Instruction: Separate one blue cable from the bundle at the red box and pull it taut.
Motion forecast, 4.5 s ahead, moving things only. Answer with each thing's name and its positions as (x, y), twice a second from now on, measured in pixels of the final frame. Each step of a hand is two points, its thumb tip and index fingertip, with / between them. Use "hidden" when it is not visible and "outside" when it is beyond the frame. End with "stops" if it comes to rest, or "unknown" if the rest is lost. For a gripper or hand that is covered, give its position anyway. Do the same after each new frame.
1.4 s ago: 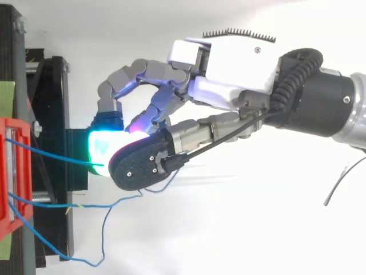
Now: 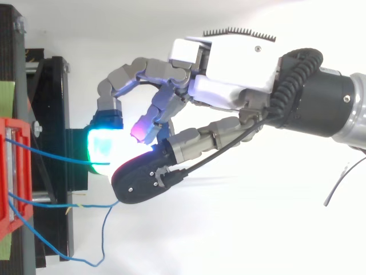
blue cable: (96, 164) (99, 165) (102, 166) (104, 166) (105, 167) (108, 167) stops
five-fingered robot hand: (115, 186)/(103, 171) (116, 184)/(104, 171) (117, 183)/(106, 171) (118, 182)/(107, 172) (121, 183)/(110, 172) (126, 183)/(115, 171) stops

